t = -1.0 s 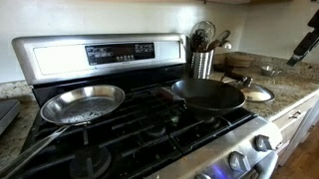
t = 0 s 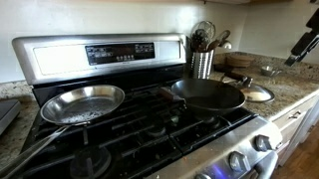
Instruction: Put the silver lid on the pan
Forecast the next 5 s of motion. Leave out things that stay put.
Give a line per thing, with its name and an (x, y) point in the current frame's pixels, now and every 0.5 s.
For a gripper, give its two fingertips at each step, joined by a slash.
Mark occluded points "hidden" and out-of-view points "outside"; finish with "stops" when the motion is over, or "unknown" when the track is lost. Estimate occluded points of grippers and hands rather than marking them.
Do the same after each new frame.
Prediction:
gripper: (296, 61)/(288, 65) (295, 61)/(283, 64) (290, 63)/(276, 65) (282, 69)/(267, 71) (279, 70)/(265, 72) (271, 72)/(257, 74) (264, 76)/(251, 78) (258, 80)/(246, 82) (253, 80)/(242, 82) (249, 81)/(243, 82) (249, 81)/(244, 82)

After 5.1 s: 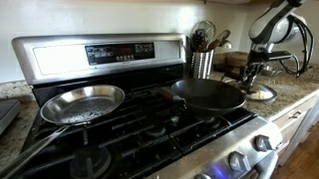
silver lid: (249, 91) (250, 83) (251, 70) (250, 57) (232, 56) (219, 68) (215, 78) (211, 85) (212, 92) stops
gripper: (250, 81)/(244, 82) (251, 76)/(245, 77) (252, 63)/(246, 64) (250, 47)/(245, 49) (232, 47)/(227, 48) (217, 57)/(214, 59) (210, 66)/(208, 69) (206, 72)/(204, 75) (207, 78)/(206, 82) stops

